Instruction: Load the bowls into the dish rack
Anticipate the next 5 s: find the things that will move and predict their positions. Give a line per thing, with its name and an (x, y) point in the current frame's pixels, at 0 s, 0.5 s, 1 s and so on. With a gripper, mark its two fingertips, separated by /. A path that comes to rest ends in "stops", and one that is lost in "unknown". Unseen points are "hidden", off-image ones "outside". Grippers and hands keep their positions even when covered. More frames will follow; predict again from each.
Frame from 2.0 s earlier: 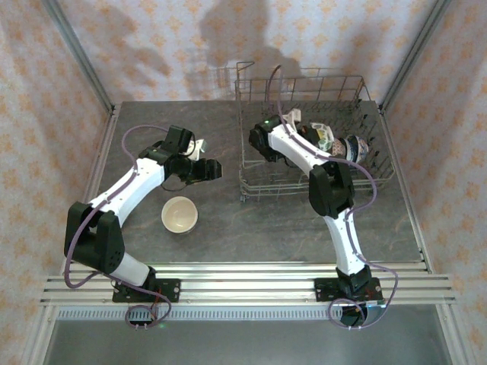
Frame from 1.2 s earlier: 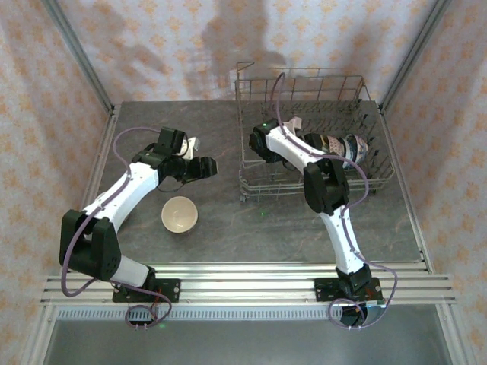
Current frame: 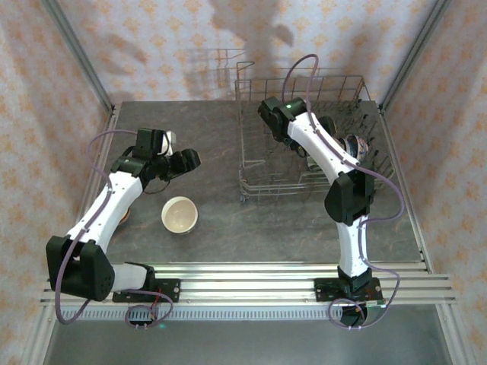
cream bowl: (180, 214) (180, 214) (180, 214) (179, 214) (176, 213) (176, 212) (179, 197) (190, 164) (196, 156) (198, 155) (203, 149)
robot's left gripper: (182, 169)/(198, 161) (158, 204)/(173, 190) (170, 208)/(184, 194) (179, 203)/(191, 192) (186, 202)/(190, 198) (188, 198)/(189, 198) (187, 183)/(188, 183) (194, 141)/(194, 141) (199, 136)/(199, 136) (202, 135)/(202, 134) (207, 134)/(208, 131)
robot's right gripper: (307, 140)/(331, 131) (299, 156)/(328, 151) (287, 168)/(315, 163) (280, 166)/(307, 161) (279, 167)/(306, 161) (280, 167)/(306, 162) (278, 164)/(304, 160) (228, 163)/(250, 154) (206, 164)/(224, 157) (209, 154)/(219, 152) (218, 149)/(221, 149)

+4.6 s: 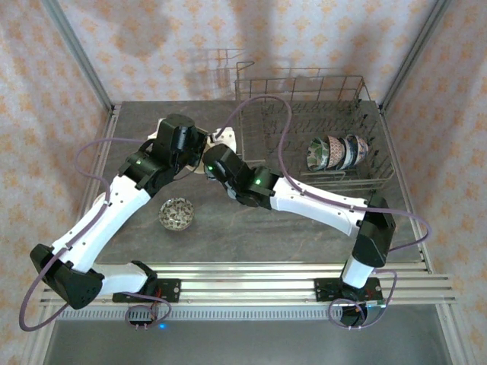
cream bowl: (199, 154) (205, 147) (211, 140) (215, 120) (224, 114) (279, 97) (317, 110) (313, 124) (319, 132) (323, 136) (326, 137)
robot's left gripper: (202, 135)/(202, 134) (207, 135)/(209, 127) (202, 130)/(211, 111) (192, 112)/(202, 92) (188, 99)/(201, 82) (186, 112)/(203, 99) (204, 142)/(221, 134) (216, 161)/(231, 156) (224, 168)/(239, 165) (235, 178)/(249, 175) (227, 174)/(242, 171)
robot's right gripper: (211, 153)/(218, 152) (220, 148)/(222, 148) (228, 135)/(229, 135) (236, 117)/(238, 117) (248, 112)/(250, 112) (305, 97)/(306, 97) (327, 111)/(328, 111) (322, 125)/(323, 125) (327, 129)/(328, 129) (335, 128)/(335, 128) (337, 132)/(338, 131)

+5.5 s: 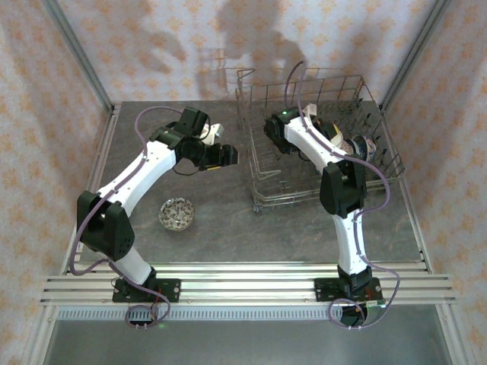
green leaf-patterned bowl: (326, 158) (326, 158) (326, 158) (326, 157) (326, 157) (326, 157) (326, 157) (325, 158) (320, 162) (316, 163) (316, 163)
cream bowl: (330, 139) (327, 139) (322, 138) (313, 131) (314, 128) (317, 129) (320, 131) (321, 132) (320, 130) (321, 135) (325, 145)
grey wire dish rack: (318, 141) (318, 141) (318, 141) (318, 141) (318, 141) (318, 141) (318, 141) (316, 142) (309, 146) (305, 149) (304, 149)
robot's left gripper: (220, 165)/(236, 161) (217, 160)/(234, 155) (213, 157)/(231, 152) (208, 139)/(228, 132) (225, 110)/(241, 102) (234, 106)/(248, 100) (240, 100)/(248, 96) (243, 99)/(246, 98) (232, 109)/(233, 108) (226, 116)/(229, 113) (214, 121)/(229, 110)
robot's right gripper: (338, 132)/(338, 131) (335, 134)/(335, 133) (331, 130)/(331, 129) (322, 126)/(322, 125) (327, 126)/(328, 126) (332, 129)/(333, 129) (332, 131)/(333, 130) (332, 131)/(333, 131) (331, 125)/(332, 125) (329, 136)/(329, 136) (330, 140)/(330, 140)

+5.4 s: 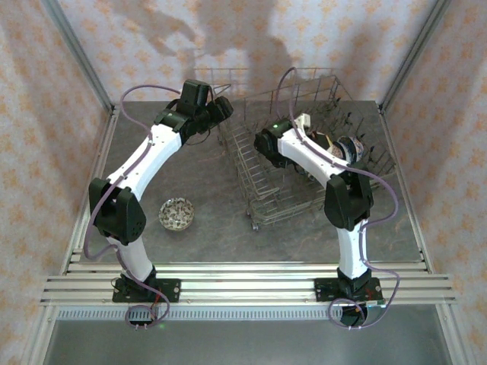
cream bowl: (329, 153) (317, 154) (308, 156) (304, 158) (302, 161) (299, 166) (295, 170) stops
robot's left gripper: (210, 119)/(226, 108) (200, 116)/(217, 105) (201, 118)/(218, 107) (202, 119)/(218, 107) (202, 122)/(217, 110) (201, 124)/(216, 112) (201, 125)/(216, 113) (201, 129)/(216, 117) (198, 129)/(215, 118) (191, 142)/(208, 131) (157, 179)/(176, 167)
robot's right gripper: (329, 142)/(329, 142) (320, 146)/(321, 145) (317, 146)/(318, 146) (313, 149)/(316, 148) (307, 159)/(315, 155) (300, 164)/(313, 158) (297, 170)/(311, 161) (296, 170)/(312, 160) (296, 164)/(314, 155) (288, 155)/(310, 149) (300, 150)/(327, 148)

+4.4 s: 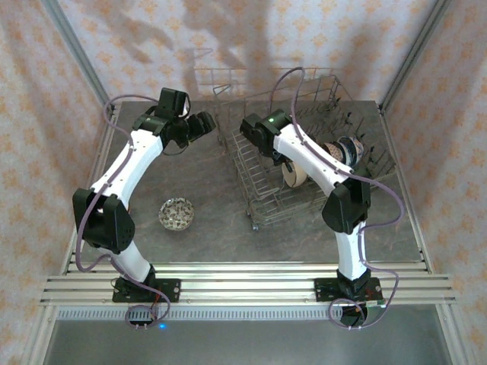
pink bowl with black-and-white floral interior: (177, 214) (177, 214) (177, 214) (178, 214) (186, 202) (203, 155) (222, 125) (235, 124) (236, 125) stops
robot's left gripper: (193, 136)/(211, 126) (166, 167)/(185, 156) (150, 223)/(167, 209) (162, 224)/(172, 216) (170, 219)/(171, 218) (170, 171)/(171, 171) (213, 128)/(214, 128) (217, 127)/(218, 127) stops
robot's right gripper: (290, 156)/(313, 149) (297, 146)/(324, 143) (302, 163)/(329, 161) (297, 166)/(324, 163) (295, 167)/(322, 164) (274, 143)/(301, 141) (248, 130)/(272, 127) (251, 129)/(267, 128) (250, 127)/(258, 127) stops

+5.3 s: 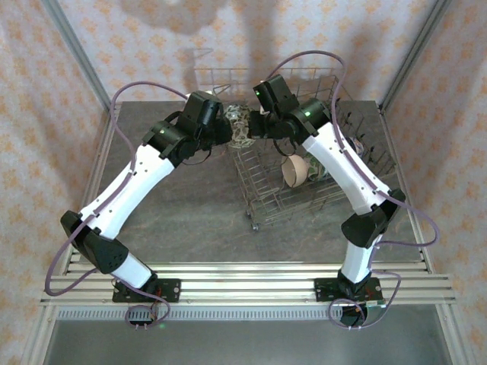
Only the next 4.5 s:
pink bowl with black-and-white floral interior: (239, 126) (285, 113) (324, 103) (335, 104) (336, 105) (330, 106) (324, 110) (320, 115) stops
robot's left gripper: (219, 129)/(226, 127) (205, 117)/(229, 109) (187, 125)/(208, 114) (181, 125)/(199, 113) (179, 122)/(197, 111) (180, 121)/(198, 109) (180, 124)/(198, 113) (180, 128)/(197, 115) (164, 133)/(183, 119) (117, 179)/(134, 161)
robot's right gripper: (256, 127)/(256, 127) (288, 110)/(289, 110) (341, 107)/(342, 107) (349, 102)/(349, 102) (347, 101)/(348, 101) (340, 101)/(340, 101) (332, 105)/(336, 102) (321, 113)/(335, 106) (324, 112)/(348, 105) (302, 136)/(328, 130)

